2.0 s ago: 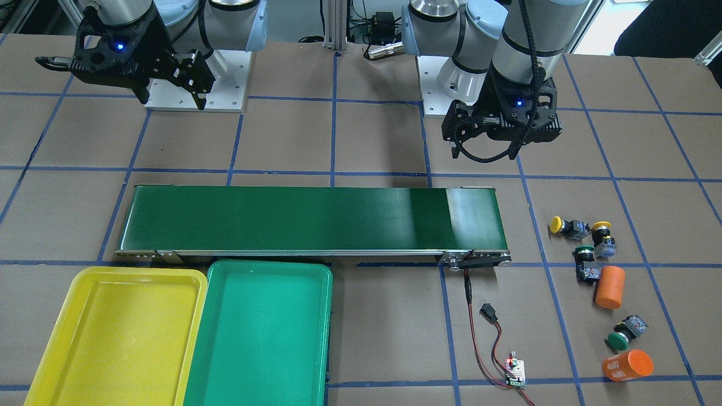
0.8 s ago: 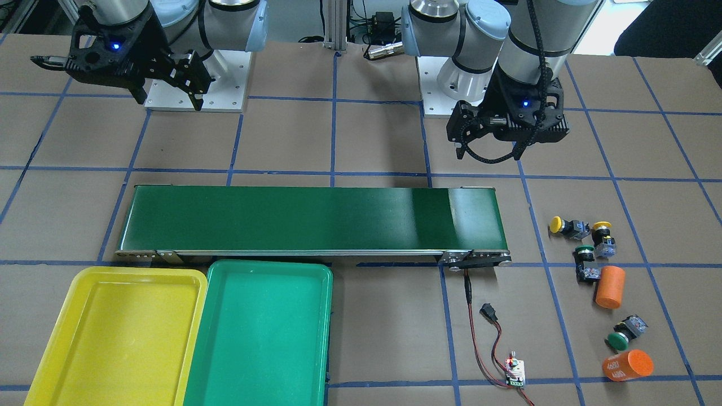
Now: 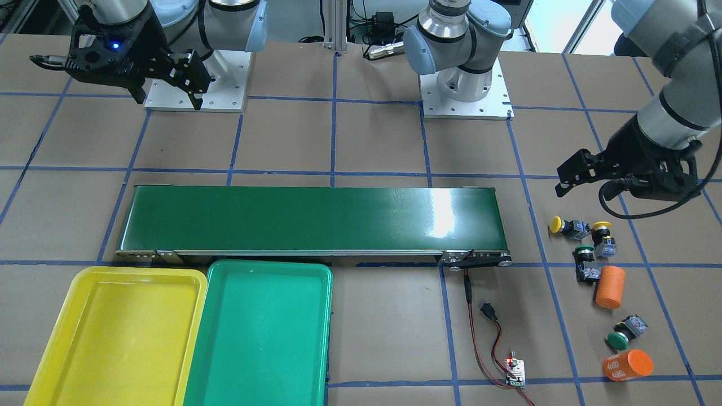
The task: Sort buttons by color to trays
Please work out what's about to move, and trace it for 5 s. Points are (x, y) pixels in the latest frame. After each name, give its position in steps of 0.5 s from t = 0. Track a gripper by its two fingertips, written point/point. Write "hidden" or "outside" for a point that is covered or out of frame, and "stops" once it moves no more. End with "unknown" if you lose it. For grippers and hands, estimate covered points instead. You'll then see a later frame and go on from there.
plain orange cylinder: (610, 288) (610, 288) (610, 288) (611, 288) (612, 290) (583, 277) (539, 257) (498, 235) (475, 219) (459, 206) (451, 206)
robot's left gripper: (601, 198)/(558, 194) (629, 240)/(587, 236) (634, 284)/(592, 272) (632, 288)/(593, 275) (619, 291)/(592, 281) (621, 288)/(599, 280) (575, 272)/(554, 256) (503, 242)/(493, 220) (479, 229)/(472, 208) (478, 231)/(467, 195) (515, 239)/(497, 199)
robot's right gripper: (200, 107)/(147, 100) (200, 107)/(147, 100) (200, 109)/(148, 102) (202, 109)/(150, 102) (203, 107)/(152, 100) (204, 105)/(152, 99) (205, 105)/(153, 98) (202, 100)/(150, 93) (201, 91)/(148, 85) (201, 92)/(148, 85) (202, 83)/(150, 77)

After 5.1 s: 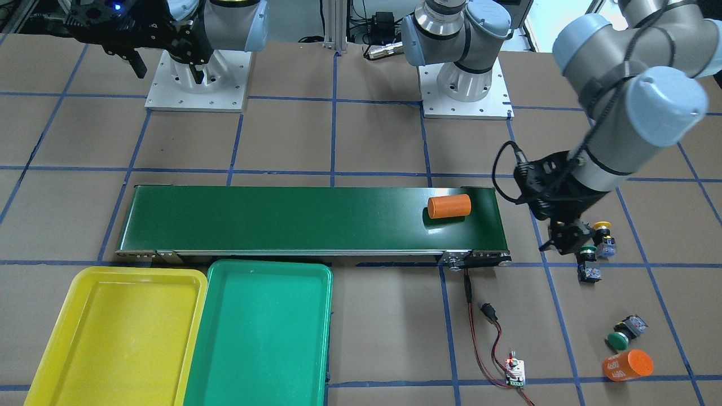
plain orange cylinder: (449, 206) (443, 212) (438, 217) (430, 216) (421, 215) (413, 213) (405, 213) (397, 213) (389, 213) (382, 213) (374, 213)
orange cylinder with white lettering: (627, 365) (627, 365) (627, 365) (627, 365) (627, 365) (627, 365) (585, 305) (523, 237) (495, 222) (470, 210) (463, 209)
robot's left gripper: (536, 246)/(516, 204) (616, 310)/(587, 263) (668, 373)/(638, 323) (667, 382)/(634, 336) (651, 383)/(619, 341) (638, 373)/(620, 350) (612, 331)/(595, 308) (537, 246)/(521, 226) (492, 222)/(477, 204) (482, 212)/(467, 194) (502, 217)/(473, 185)

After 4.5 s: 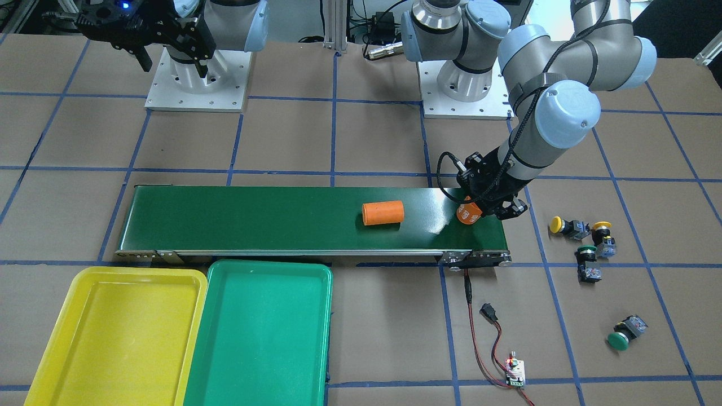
plain orange cylinder: (382, 213) (375, 213) (367, 213) (360, 213) (352, 213) (344, 213) (336, 213) (328, 213) (320, 213) (311, 213) (302, 213)
orange cylinder with white lettering: (470, 210) (463, 209) (456, 208) (449, 208) (441, 208) (433, 208) (425, 208) (417, 208) (409, 208) (401, 208) (392, 208)
green push button: (626, 333) (626, 333) (626, 333) (626, 333) (626, 333) (626, 332) (623, 325) (620, 319) (586, 292) (516, 240) (478, 217)
robot's left gripper: (482, 212)/(468, 195) (497, 217)/(470, 186) (576, 224)/(538, 191) (651, 270)/(611, 238) (684, 326)/(647, 291) (660, 340)/(628, 306) (638, 339)/(610, 308) (629, 328)/(616, 314) (597, 282)/(580, 272) (521, 222)/(503, 218) (475, 207)/(458, 207)
robot's right gripper: (205, 76)/(154, 69) (205, 74)/(154, 67) (205, 74)/(154, 67) (205, 74)/(154, 67) (205, 74)/(154, 68) (205, 75)/(154, 68) (205, 75)/(154, 68) (205, 75)/(153, 68) (195, 74)/(143, 66) (189, 74)/(136, 64) (202, 75)/(150, 67)

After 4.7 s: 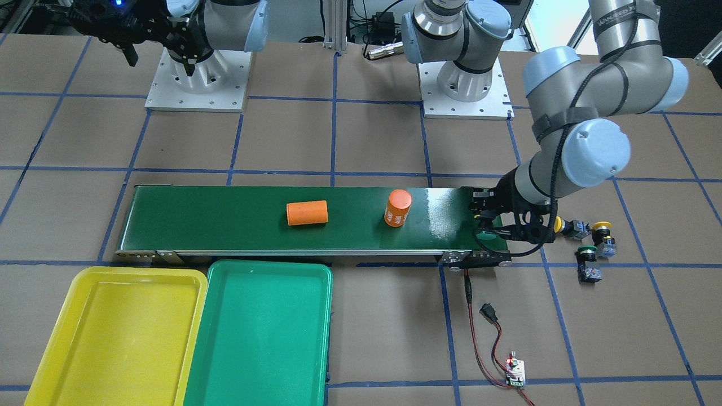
plain orange cylinder: (307, 213) (298, 213) (289, 212) (281, 212) (272, 212) (264, 212) (255, 212) (246, 212) (238, 212) (229, 212) (221, 212)
orange cylinder with white lettering: (397, 208) (389, 208) (380, 208) (372, 208) (363, 208) (354, 208) (345, 208) (336, 208) (328, 208) (321, 208) (312, 208)
green push button: (485, 217) (473, 217) (462, 217) (450, 217) (441, 217) (432, 217) (424, 217) (416, 217) (409, 217) (401, 217) (392, 217)
green push button: (588, 265) (588, 265) (588, 265) (588, 265) (588, 265) (585, 263) (577, 257) (562, 249) (523, 237) (484, 225) (462, 220)
robot's left gripper: (492, 211)/(474, 210) (471, 207)/(453, 207) (501, 214)/(462, 214) (590, 242)/(549, 238) (622, 267)/(584, 260) (607, 272)/(573, 265) (594, 272)/(579, 269) (556, 258)/(539, 255) (493, 229)/(476, 227) (478, 226)/(457, 225) (531, 229)/(491, 226)
robot's right gripper: (192, 74)/(140, 64) (205, 75)/(154, 68) (205, 75)/(154, 68) (205, 75)/(154, 68) (204, 75)/(153, 68) (206, 78)/(155, 71) stops

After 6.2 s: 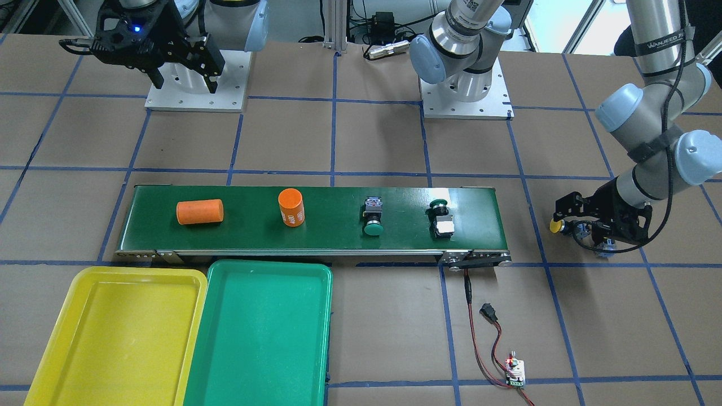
plain orange cylinder: (200, 212) (191, 211) (182, 211) (173, 211) (165, 211) (157, 211) (148, 211) (140, 211) (120, 225) (99, 238) (84, 247)
orange cylinder with white lettering: (291, 208) (283, 207) (274, 206) (266, 206) (258, 206) (249, 206) (241, 206) (232, 206) (224, 206) (215, 206) (206, 206)
green push button: (372, 217) (365, 217) (357, 217) (348, 217) (341, 217) (333, 217) (324, 217) (317, 217) (312, 217) (306, 217) (297, 228)
green push button: (442, 219) (434, 219) (426, 219) (418, 219) (411, 219) (403, 219) (394, 219) (387, 219) (379, 219) (370, 219) (362, 219)
robot's left gripper: (589, 228)/(554, 219) (589, 230)/(555, 226) (583, 231)/(553, 235) (590, 228)/(562, 237) (589, 220)/(569, 239) (580, 220)/(567, 244) (571, 232)/(566, 241) (566, 227)/(558, 234) (504, 218)/(490, 218) (473, 219)/(459, 213) (470, 223)/(457, 219)
robot's right gripper: (215, 91)/(165, 86) (221, 109)/(172, 105) (232, 118)/(184, 115) (246, 120)/(198, 117) (251, 121)/(203, 118) (267, 135)/(220, 134) (294, 155)/(248, 153) (314, 189)/(270, 186) (323, 206)/(282, 203) (322, 216)/(284, 213) (308, 221)/(290, 219)

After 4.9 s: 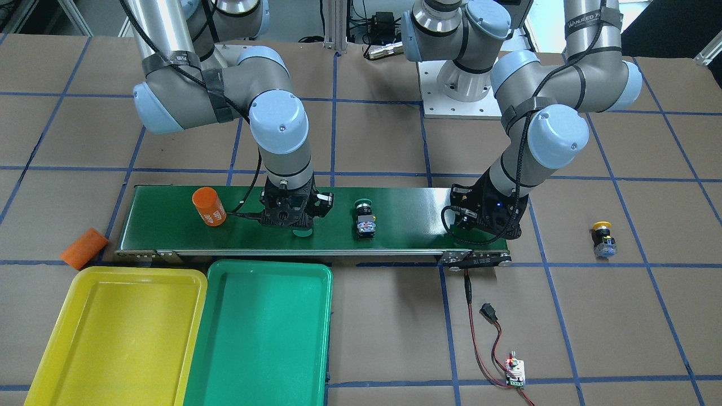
orange cylinder with white lettering: (209, 206) (200, 206) (190, 206) (181, 206) (171, 206) (162, 205) (154, 205) (145, 205) (135, 206) (120, 210) (105, 214)
green push button: (302, 218) (285, 252) (267, 286) (249, 313) (233, 320) stops
green push button: (364, 219) (356, 219) (348, 219) (339, 219) (331, 219) (323, 219) (313, 219) (305, 219) (295, 224) (281, 245) (267, 266)
yellow push button: hidden hidden hidden (446, 213) (438, 213) (430, 213) (421, 213) (413, 213) (405, 213) (396, 213) (388, 213)
yellow push button: (604, 239) (604, 239) (604, 239) (604, 239) (604, 239) (604, 239) (604, 239) (599, 238) (585, 235) (535, 223) (484, 210)
robot's left gripper: (471, 222)/(457, 217) (469, 223)/(455, 220) (499, 219)/(460, 212) (592, 237)/(551, 231) (619, 250)/(579, 243) (624, 248)/(588, 243) (621, 247)/(588, 243) (606, 246)/(594, 245) (587, 246)/(574, 245) (517, 227)/(503, 226) (480, 216)/(467, 214)
robot's right gripper: (310, 220)/(292, 218) (291, 234)/(272, 232) (271, 288)/(251, 286) (256, 313)/(236, 310) (250, 309)/(216, 303) (255, 255)/(209, 247) (288, 219)/(245, 214) (308, 226)/(266, 223) (314, 227)/(275, 224) (302, 231)/(283, 229) (285, 264)/(265, 262)

